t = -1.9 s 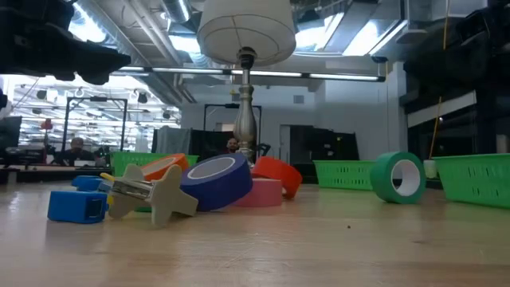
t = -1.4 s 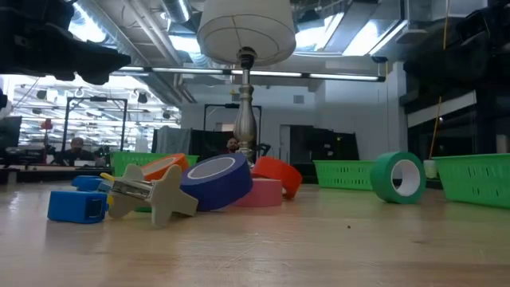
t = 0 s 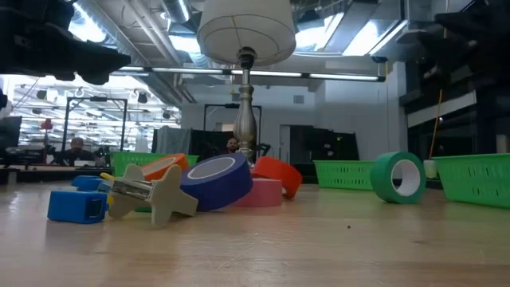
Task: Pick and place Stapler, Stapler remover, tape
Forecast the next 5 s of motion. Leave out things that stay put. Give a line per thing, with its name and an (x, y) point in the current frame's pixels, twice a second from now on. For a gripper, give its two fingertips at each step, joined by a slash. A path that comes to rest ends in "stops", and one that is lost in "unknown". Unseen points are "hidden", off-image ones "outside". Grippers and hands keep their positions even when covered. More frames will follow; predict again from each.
green tape roll: (398, 178) (398, 178) (398, 178) (397, 178) (399, 182) (404, 189) (408, 195) (411, 189) (408, 157) (361, 113) hidden
right gripper: (417, 36)/(436, 19) (403, 92)/(412, 96) (389, 130)/(408, 133) (379, 153)/(405, 158) (378, 155)/(403, 156) (380, 147)/(405, 138) (388, 152)/(412, 140) (416, 191)/(438, 198) (414, 159)/(423, 163) (363, 112)/(366, 114) (349, 126)/(353, 128)

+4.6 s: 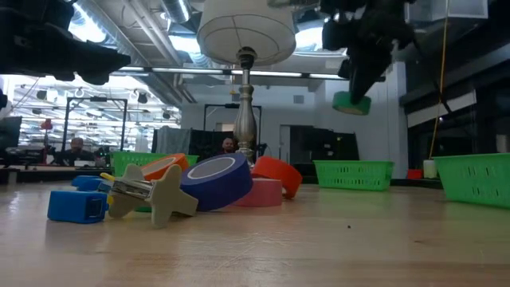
red tape roll: (277, 177) (277, 177) (277, 177) (277, 177) (277, 177) (277, 177) (276, 177) (277, 177) (281, 179) (299, 129) (314, 107)
right gripper: (353, 102)/(355, 104) (348, 132)/(353, 134) (344, 162)/(351, 163) (337, 159)/(344, 160) (320, 129)/(324, 129) (296, 118)/(302, 118) (278, 153)/(288, 157) (282, 176)/(294, 185) (285, 187)/(288, 195) (299, 133)/(300, 137) (312, 109)/(311, 112)

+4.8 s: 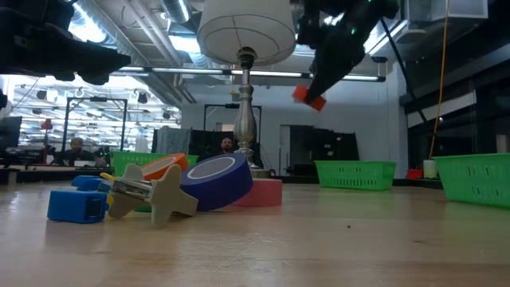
red tape roll: (309, 98) (321, 121) (330, 140) (342, 149) (349, 157) hidden hidden hidden hidden hidden hidden
right gripper: (308, 100)/(307, 103) (318, 123)/(318, 126) (327, 143)/(327, 146) (339, 152)/(339, 155) (346, 159)/(345, 163) (343, 164)/(346, 167) (341, 169)/(348, 171) (328, 156)/(335, 158) (308, 131)/(313, 134) (290, 122)/(297, 126) (274, 138)/(287, 143)

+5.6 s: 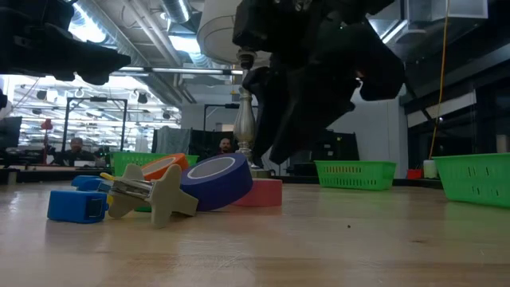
pink tape roll: (255, 192) (255, 192) (257, 191) (270, 188) (281, 172) (288, 102) (326, 82) (346, 111) (363, 153) (367, 163) hidden
dark blue tape roll: (216, 182) (216, 182) (217, 183) (222, 187) (226, 191) (230, 195) stops
right gripper: (254, 158)/(275, 163) (255, 165)/(272, 174) (257, 173)/(271, 183) (269, 183)/(277, 191) (280, 177)/(284, 182) (288, 103)/(291, 107) (326, 83)/(327, 87) (339, 113)/(339, 116) (356, 154)/(357, 157) (360, 164)/(361, 167) (352, 166)/(363, 167)

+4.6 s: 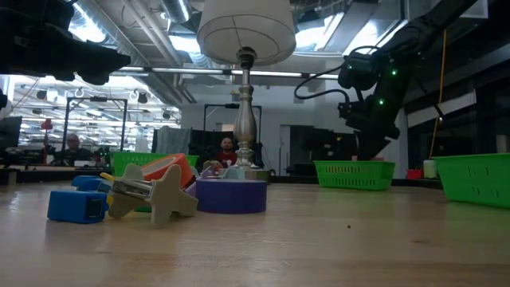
dark blue tape roll: (231, 196) (231, 196) (231, 196) (231, 196) (231, 196) (231, 196) (231, 196) (232, 196) (242, 184) (268, 131) (300, 136)
right gripper: (360, 164)/(361, 167) (349, 165)/(361, 166) (329, 149)/(341, 151) (290, 105)/(292, 108) (274, 97)/(277, 101) (248, 96)/(253, 101) (238, 133)/(263, 134) (235, 174)/(255, 182) (239, 183)/(247, 194) (267, 133)/(273, 140) (299, 138)/(303, 143)

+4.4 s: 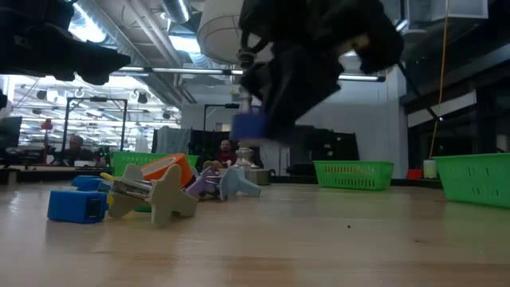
dark blue tape roll: (261, 130) (294, 135) (326, 140) (357, 155) (362, 158) (365, 162) stops
right gripper: (261, 132)/(267, 139) (292, 137)/(297, 143) (324, 143)/(327, 147) (356, 158)/(357, 161) (360, 159)/(362, 162) (360, 155)/(362, 157) (347, 140)/(350, 141) (302, 103)/(305, 105) (256, 95)/(262, 97) (210, 95)/(221, 96) (168, 103)/(183, 107)

